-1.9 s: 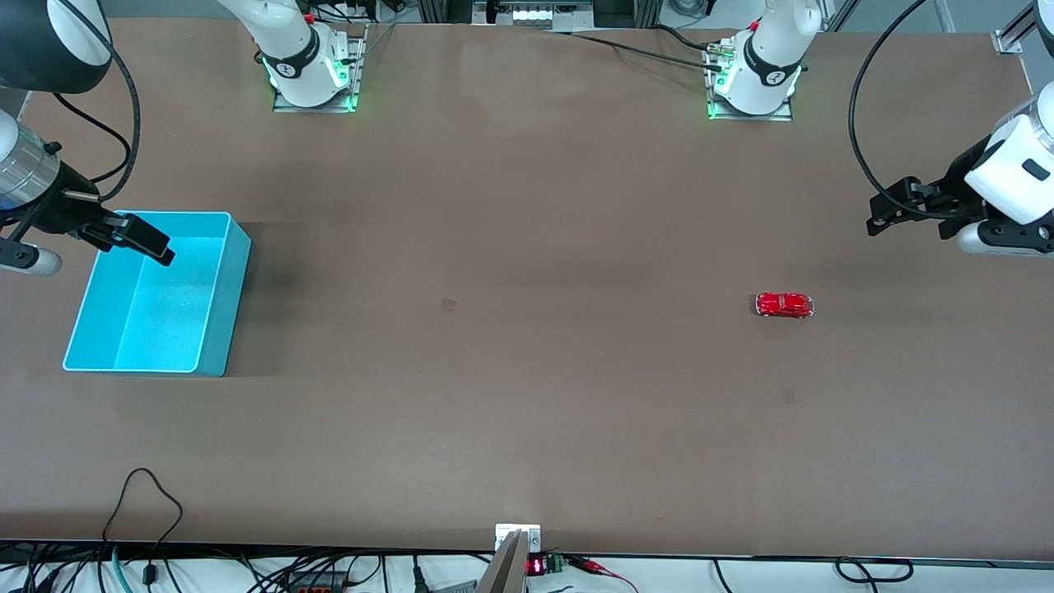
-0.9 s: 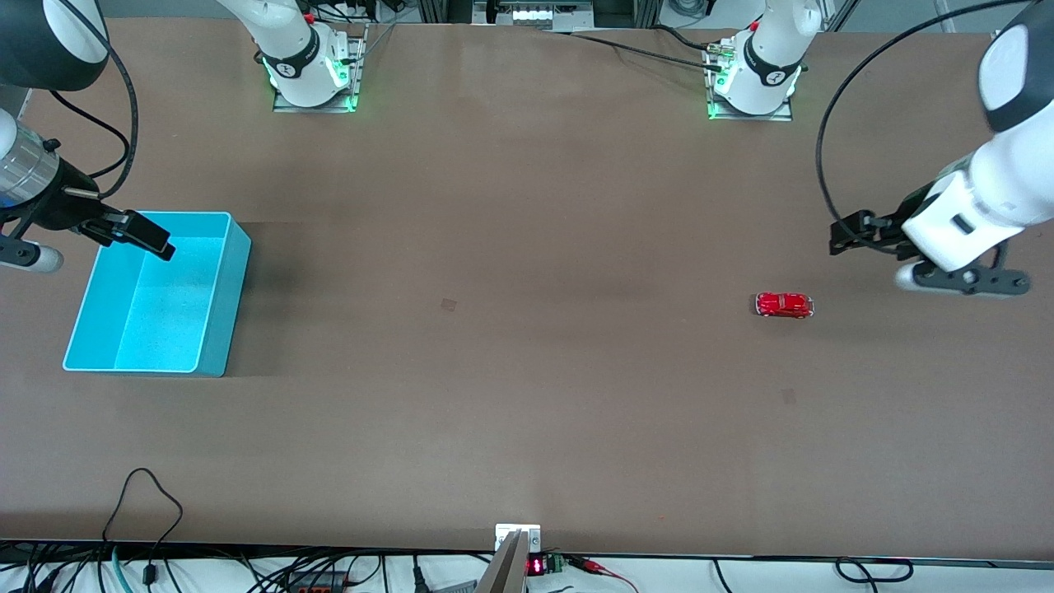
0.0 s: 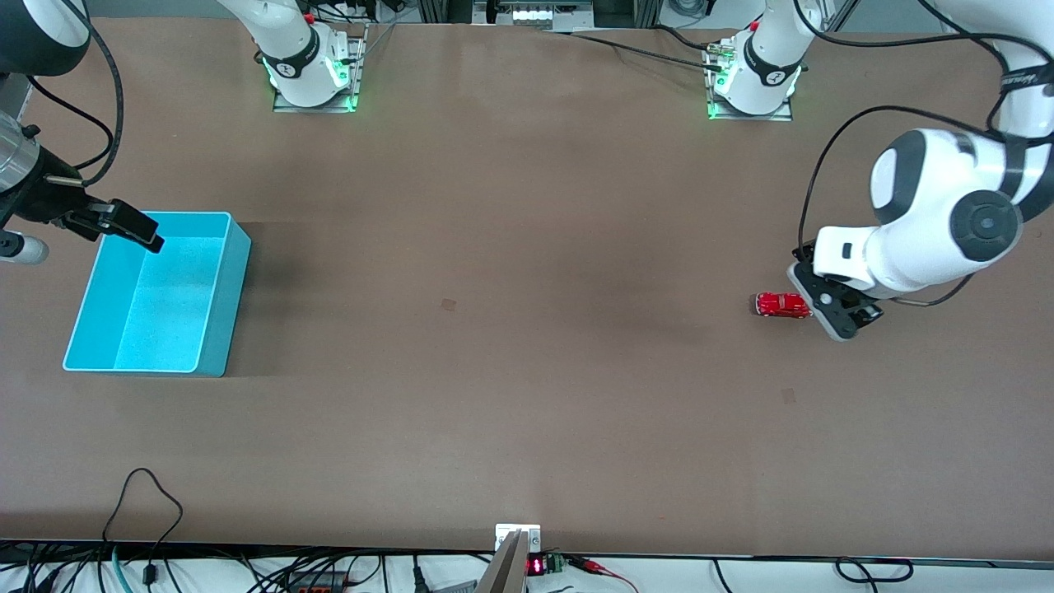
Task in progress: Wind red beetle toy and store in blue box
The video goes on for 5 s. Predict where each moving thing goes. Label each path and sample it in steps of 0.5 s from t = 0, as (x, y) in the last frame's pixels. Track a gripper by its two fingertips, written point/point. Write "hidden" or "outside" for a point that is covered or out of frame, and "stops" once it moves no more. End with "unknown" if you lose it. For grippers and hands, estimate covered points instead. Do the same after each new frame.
red beetle toy car: (784, 305) (784, 305) (784, 305) (784, 305) (784, 305) (784, 306) (784, 307) (785, 308) (787, 308) (806, 307) (840, 304)
robot's left gripper: (796, 271)/(827, 314) (807, 274)/(817, 321) (803, 289)/(809, 332) (799, 285)/(805, 326) (794, 283)/(799, 323) (792, 292)/(796, 319) (793, 299)/(795, 317) (792, 299)/(795, 317) (792, 299)/(795, 317) (817, 299)/(821, 317) (868, 293)/(871, 312)
robot's right gripper: (99, 235)/(156, 246) (90, 220)/(151, 227) (76, 193)/(139, 200) (88, 212)/(148, 220) (83, 218)/(143, 226) (80, 223)/(140, 231) (82, 224)/(143, 232) (117, 237)/(174, 244) (129, 235)/(185, 241) (131, 236)/(187, 243) (137, 249)/(191, 256)

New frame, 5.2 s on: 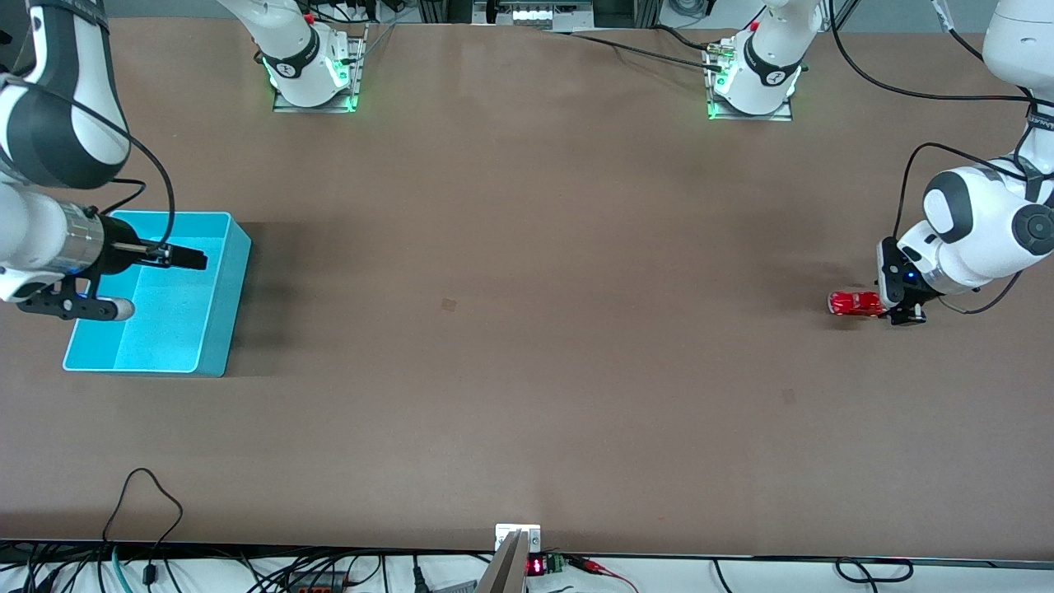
red beetle toy car: (856, 303) (759, 300) (609, 293) (466, 287) (391, 283) (366, 282) (361, 282) (356, 282) stops
robot's left gripper: (878, 286)/(881, 315) (885, 281)/(883, 326) (838, 294)/(850, 342) (821, 313)/(867, 346) (850, 316)/(906, 323) (889, 290)/(949, 289) (897, 253)/(959, 251) (901, 245)/(965, 243) stops
robot's right gripper: (148, 255)/(201, 262) (150, 260)/(203, 263) (151, 268)/(204, 269) (161, 274)/(213, 268) (211, 273)/(254, 248) (229, 266)/(257, 229) (278, 279)/(299, 239) (319, 287)/(335, 248) (341, 290)/(353, 252) (350, 290)/(357, 261) (347, 296)/(353, 278)

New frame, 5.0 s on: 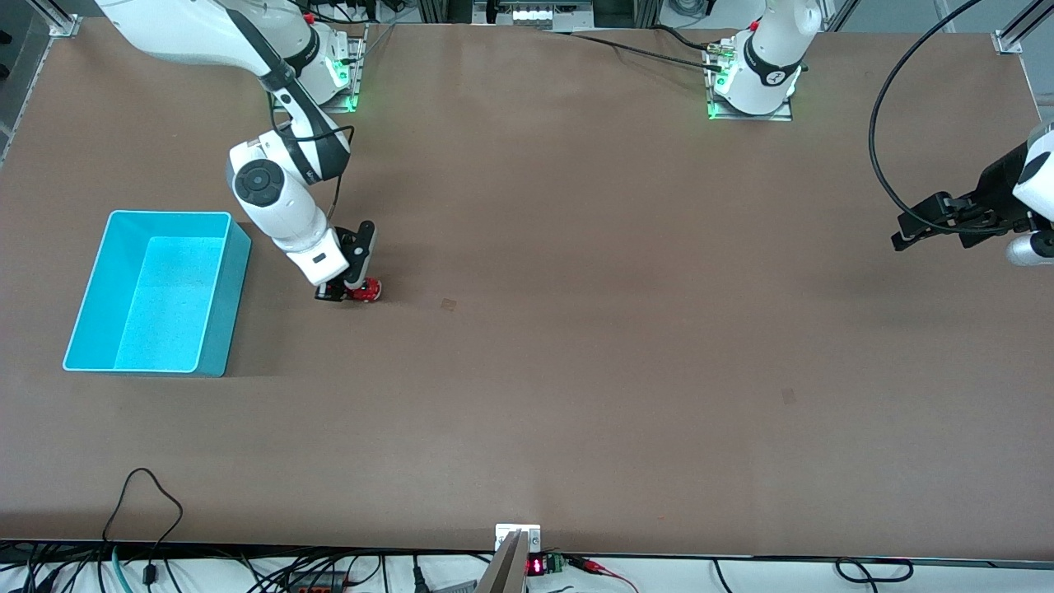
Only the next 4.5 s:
red beetle toy car: (354, 290) (262, 298) (194, 291) (146, 271) (177, 272) (189, 275) stops
robot's right gripper: (346, 297)/(352, 279) (270, 295)/(289, 280) (150, 286)/(176, 283) (130, 268)/(152, 271) (166, 270)/(186, 274) (166, 270)/(196, 276) (116, 275)/(161, 284) (31, 239)/(91, 246) (2, 200)/(70, 205) (23, 210)/(91, 213)

